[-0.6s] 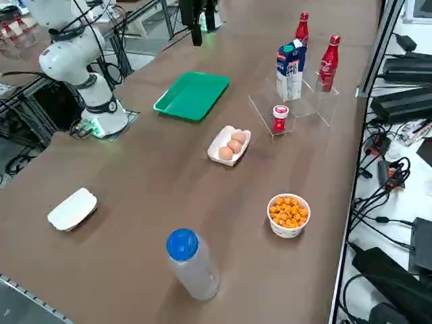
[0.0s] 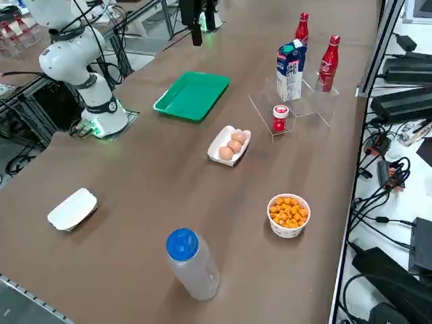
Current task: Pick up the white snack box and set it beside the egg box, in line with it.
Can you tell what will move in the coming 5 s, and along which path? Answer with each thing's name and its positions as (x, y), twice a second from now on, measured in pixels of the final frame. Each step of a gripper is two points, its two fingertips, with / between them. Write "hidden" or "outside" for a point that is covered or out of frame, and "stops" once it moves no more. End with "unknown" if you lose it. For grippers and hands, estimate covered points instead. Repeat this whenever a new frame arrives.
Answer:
white snack box: (72, 209) (72, 209) (72, 209) (72, 209) (72, 209) (72, 210) (72, 210) (73, 207) (81, 193) (88, 179) (151, 178)
gripper: (197, 45)/(211, 29) (189, 47)/(204, 31) (124, 75)/(150, 62) (93, 143)/(123, 130) (79, 181)/(105, 167) (74, 198)/(98, 183) (80, 207)/(100, 193) (89, 204)/(93, 201) (89, 195)/(90, 195) (107, 161)/(107, 160) (178, 158)/(178, 158)

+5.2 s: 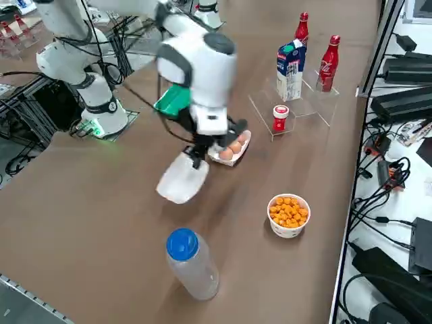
white snack box: (183, 178) (191, 180) (199, 182) (202, 184) (201, 185) stops
gripper: (198, 166)/(198, 165) (214, 169)/(215, 169) (216, 171)/(216, 170) (212, 175)/(212, 175) (208, 179)/(213, 173) (208, 168)/(221, 153) (215, 115)/(231, 98) (212, 57)/(229, 39) (206, 29)/(220, 16) (200, 40)/(214, 24) (197, 47)/(212, 31)

